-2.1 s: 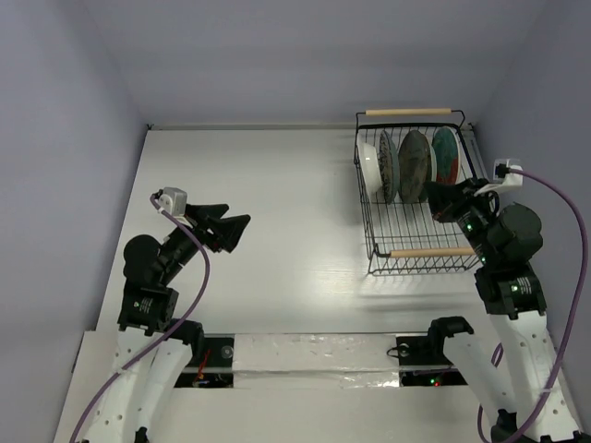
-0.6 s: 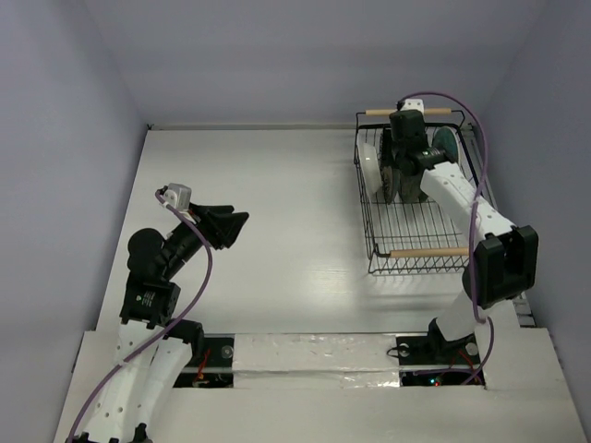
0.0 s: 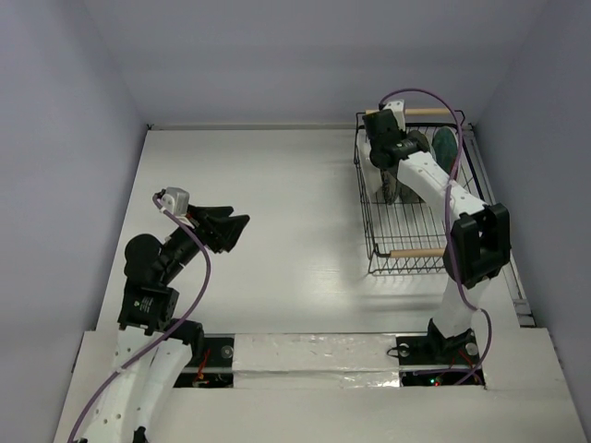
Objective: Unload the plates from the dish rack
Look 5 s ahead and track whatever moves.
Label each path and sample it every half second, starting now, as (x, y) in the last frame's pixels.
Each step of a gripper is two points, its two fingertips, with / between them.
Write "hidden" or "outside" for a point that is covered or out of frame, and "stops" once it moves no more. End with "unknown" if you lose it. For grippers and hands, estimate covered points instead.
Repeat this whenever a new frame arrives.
blue floral rimmed plate: (389, 166) (391, 166) (399, 156) (365, 136) (244, 199) (241, 211) (246, 216) stops
left gripper: (233, 208)/(249, 217) (233, 211)/(250, 220) (231, 211)/(249, 219) (224, 208)/(242, 214) (219, 207)/(236, 211) stops
right gripper: (377, 159)/(395, 159) (384, 161)/(391, 161) (395, 156)/(402, 156) (379, 161)/(383, 157) (265, 192)/(267, 189) (261, 208)/(263, 202) (285, 209)/(286, 194) (362, 184)/(368, 171) (409, 179)/(423, 175) stops

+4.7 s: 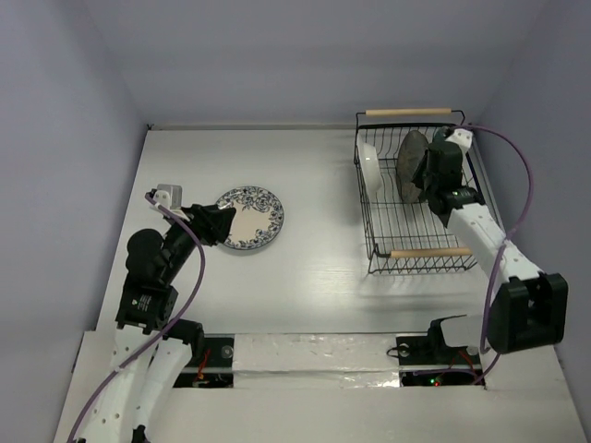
grey reindeer plate: (414, 166) (414, 166) (414, 166) (417, 162) (426, 135) (319, 169) (243, 202) (238, 209) (245, 215) (248, 217) (250, 218)
left gripper: (217, 205)/(235, 209) (217, 205)/(235, 208) (217, 205)/(235, 208) (217, 205)/(235, 208) (217, 205)/(235, 208) (218, 204)/(226, 206) stops
right gripper: (412, 181)/(425, 179) (412, 180)/(422, 179) (412, 180)/(420, 179) (414, 178)/(421, 177) (431, 174)/(435, 171) (335, 189)/(339, 185) (263, 210)/(265, 206) (254, 217)/(257, 213) (263, 227)/(260, 222) (276, 226)/(271, 219) (302, 207)/(297, 193)

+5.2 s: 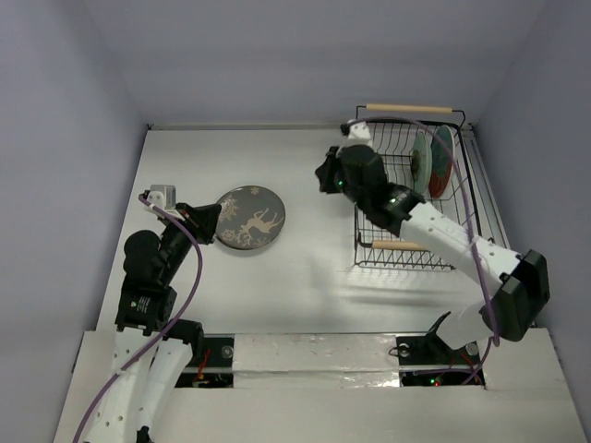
white deep plate: (365, 162) (365, 162) (365, 162) (368, 161) (369, 162) (376, 158) (389, 149) (357, 136) (269, 196) (252, 210) (248, 212)
right gripper: (320, 190)/(315, 172) (340, 150)/(362, 148) (351, 152)/(368, 150) (360, 154)/(368, 153) (361, 156)/(368, 155) (371, 152)/(378, 151) (393, 150)/(398, 148) (385, 132)/(386, 128) (294, 179)/(296, 176) (276, 195)/(277, 192) (271, 198)/(273, 196)

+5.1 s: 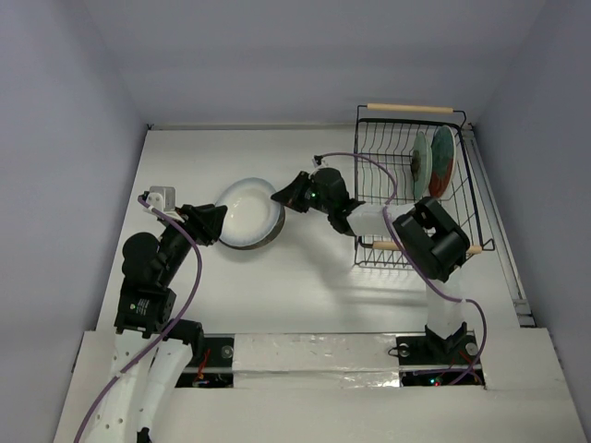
mint green flower plate: (421, 165) (421, 165) (421, 165) (421, 165) (421, 165) (421, 165) (422, 163) (415, 153) (357, 140) (265, 191) (250, 206)
right gripper: (271, 198)/(272, 196) (279, 204)/(268, 198) (295, 207)/(278, 198) (331, 180)/(330, 165) (398, 167)/(423, 164) (405, 166)/(425, 164) (411, 167)/(419, 166) (409, 162)/(415, 160) (375, 156)/(377, 152) (288, 196)/(290, 194) (271, 212)/(272, 208)

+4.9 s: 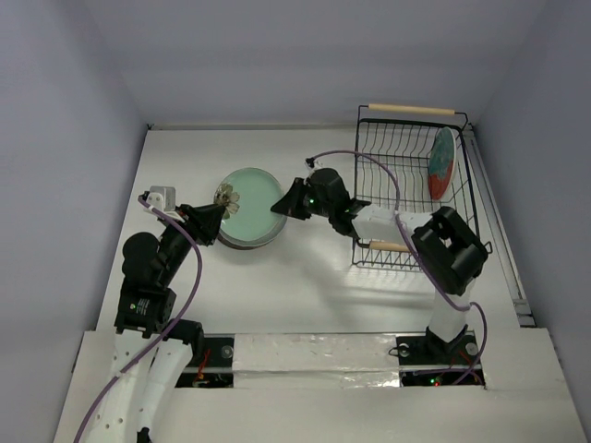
red and teal plate: (442, 163) (442, 163) (442, 163) (442, 163) (442, 163) (442, 163) (442, 163) (444, 162) (447, 153) (407, 137) (299, 167)
left gripper: (221, 204)/(225, 207) (221, 204)/(225, 207) (221, 204)/(225, 207) (221, 204)/(225, 207) (219, 207)/(229, 210) (218, 211)/(231, 215) (218, 212)/(232, 216) (218, 212)/(232, 217) (218, 212)/(232, 216) (218, 211)/(232, 214) (211, 208)/(226, 210)
right gripper: (271, 210)/(272, 207) (274, 217)/(270, 212) (284, 221)/(268, 215) (291, 216)/(285, 205) (382, 175)/(398, 172) (420, 167)/(444, 165) (422, 168)/(439, 166) (428, 167)/(436, 166) (438, 166)/(444, 164) (420, 170)/(424, 166) (327, 178)/(329, 175)

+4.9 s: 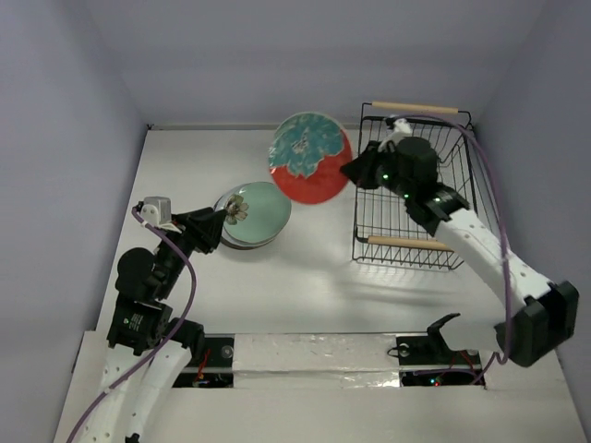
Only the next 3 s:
red and teal plate: (310, 158) (267, 192) (253, 202) (253, 206) stops
left gripper: (213, 209)/(227, 210) (206, 206)/(224, 208) (203, 206)/(225, 208) (202, 206)/(227, 209) (193, 202)/(223, 206) (182, 195)/(215, 201) (175, 191)/(211, 197)
right gripper: (340, 171)/(342, 167) (294, 199)/(296, 196) (280, 208)/(274, 203) (289, 212)/(267, 205) (331, 198)/(320, 194) (398, 175)/(408, 176) (438, 162)/(461, 165)

